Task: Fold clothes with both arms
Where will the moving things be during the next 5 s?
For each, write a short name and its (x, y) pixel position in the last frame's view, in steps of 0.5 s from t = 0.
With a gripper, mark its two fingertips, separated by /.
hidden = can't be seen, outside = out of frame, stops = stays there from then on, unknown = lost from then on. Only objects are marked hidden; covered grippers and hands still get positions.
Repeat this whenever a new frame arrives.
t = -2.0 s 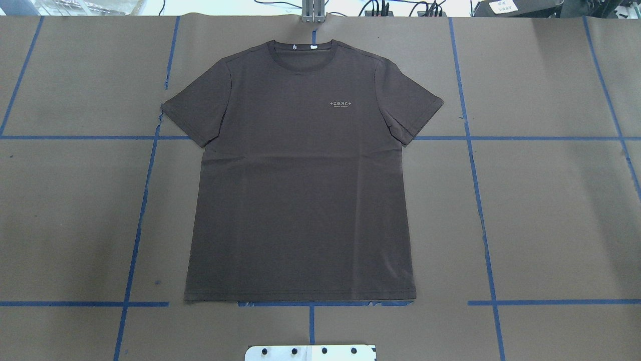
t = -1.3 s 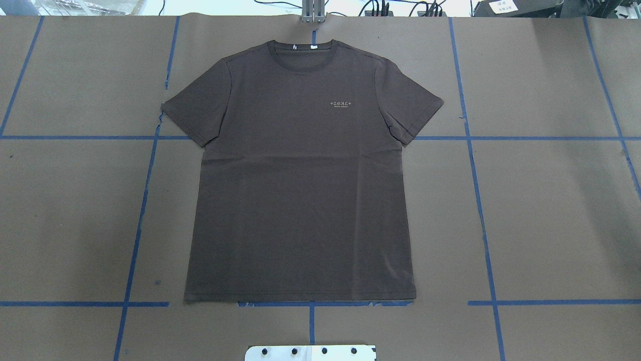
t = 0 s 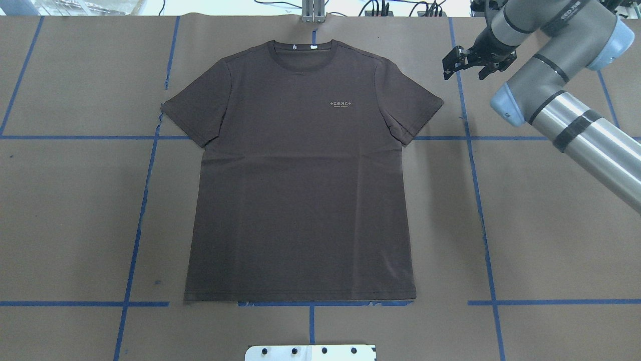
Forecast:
robot's left gripper: outside outside outside outside outside outside outside outside outside outside (77, 57)/(113, 61)
robot's right gripper: (446, 78)/(478, 78) (425, 93)/(457, 92) (425, 101)/(454, 100) (427, 104)/(448, 102) (435, 104)/(435, 104) (427, 97)/(427, 97) (384, 85)/(384, 85) (346, 91)/(346, 91) (339, 92)/(343, 92) (334, 88)/(364, 89) (389, 82)/(425, 81)

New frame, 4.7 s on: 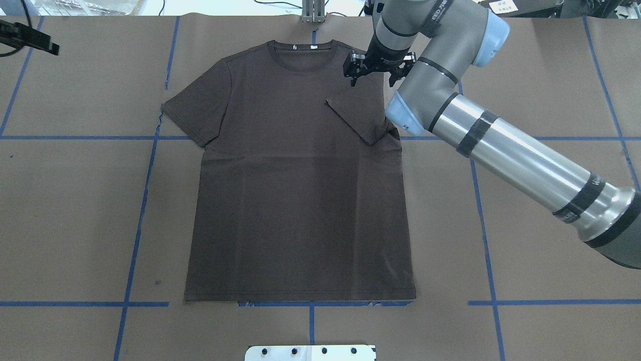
robot's left gripper: (18, 43)/(54, 50) (121, 71)/(156, 74) (153, 100)/(185, 99) (152, 105)/(184, 104) (154, 111)/(185, 110) (161, 111)/(185, 110) (177, 105)/(177, 105) (183, 75)/(184, 75) (240, 72)/(241, 72) (269, 87)/(274, 85) (257, 87)/(285, 82)
robot's right gripper: (353, 84)/(388, 84) (417, 82)/(453, 81) (427, 83)/(463, 80) stops

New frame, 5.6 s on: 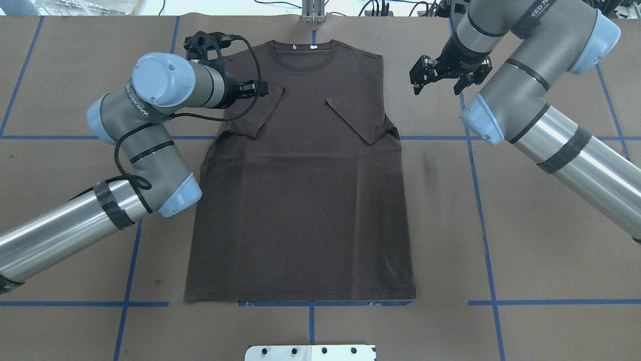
robot's left gripper: (226, 98)/(260, 94) (174, 118)/(213, 120) (148, 138)/(189, 140) (149, 140)/(191, 142) (151, 140)/(192, 142) (151, 140)/(192, 142) (152, 140)/(193, 141) (152, 139)/(193, 141) (152, 140)/(193, 142) (153, 145)/(193, 145) (173, 188)/(213, 181)
robot's right gripper: (416, 95)/(452, 95) (389, 165)/(427, 170) (383, 237)/(423, 244) (396, 274)/(436, 279) (396, 292)/(436, 299) (395, 295)/(429, 301) (402, 297)/(422, 300) (404, 296)/(423, 299) (412, 296)/(413, 296) (409, 290)/(409, 290) (414, 288)/(415, 288)

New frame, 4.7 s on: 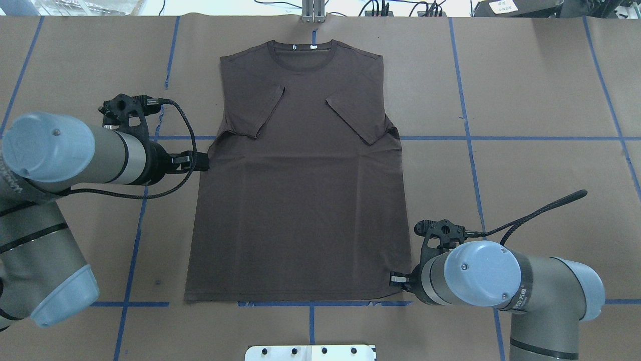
dark brown T-shirt: (301, 178) (302, 178) (302, 178) (302, 178) (302, 178) (302, 178) (302, 178) (301, 179) (301, 185) (299, 196) (297, 216)
robot's left gripper: (164, 168)/(204, 164) (169, 201)/(209, 192) (163, 260)/(202, 245) (176, 307)/(213, 291) (177, 309)/(210, 295) (180, 308)/(207, 296) (184, 307)/(200, 300) (195, 304)/(196, 303) (199, 301)/(200, 301) (193, 316)/(193, 316) (184, 360)/(185, 360)
robot's right gripper: (409, 288)/(410, 288) (418, 288)/(418, 288) (419, 288)/(419, 288) (412, 286)/(413, 286) (409, 283)/(410, 283) (409, 283)/(410, 283) (410, 282)/(410, 282) (410, 281)/(410, 281) (411, 282)/(411, 282) (417, 287)/(418, 287) (432, 316)/(432, 316)

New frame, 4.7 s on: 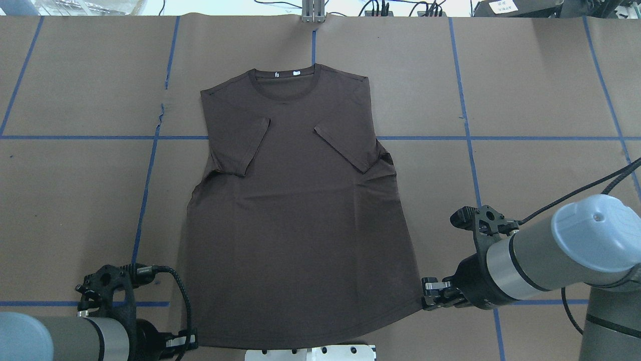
dark brown T-shirt: (297, 213) (296, 220) (295, 191) (294, 167) (291, 157) (291, 150) stops
robot's left gripper: (188, 343)/(188, 343) (184, 342)/(185, 342) (179, 241)/(179, 241) (183, 165)/(183, 165) (184, 128)/(184, 128) (171, 114)/(171, 114) (170, 107)/(170, 107) (177, 104)/(178, 104) (178, 104)/(179, 104) (175, 104)/(184, 103) (165, 102)/(198, 98)
robot's right gripper: (424, 304)/(425, 304) (423, 291)/(424, 291) (411, 183)/(412, 183) (395, 123)/(396, 123) (387, 93)/(388, 93) (393, 82)/(393, 82) (380, 72)/(381, 72) (372, 64)/(373, 65) (373, 63)/(373, 63) (370, 63)/(371, 64) (357, 67)/(377, 75)

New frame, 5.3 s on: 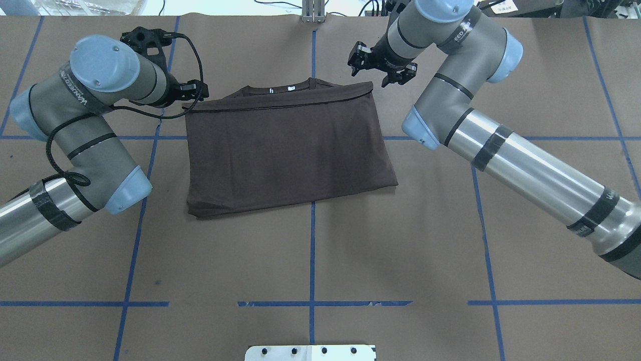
dark brown T-shirt: (288, 147) (288, 147) (288, 147) (288, 147) (288, 147) (309, 165) (357, 210) (379, 242) stops
robot's left gripper: (165, 100)/(202, 96) (169, 97)/(206, 93) (170, 95)/(208, 91) (171, 94)/(209, 90) (172, 93)/(210, 89) (173, 93)/(211, 89) (176, 93)/(214, 88) (189, 113)/(227, 105) (238, 214)/(273, 196) (246, 255)/(278, 236) (254, 254)/(272, 242)
robot's right gripper: (357, 95)/(389, 106) (367, 155)/(402, 162) (371, 177)/(402, 183) (378, 181)/(405, 186) (392, 184)/(393, 184) (408, 200)/(409, 200) (462, 296)/(463, 297) (454, 343)/(484, 347) (415, 266)/(459, 279) (405, 240)/(447, 255) (403, 238)/(446, 253)

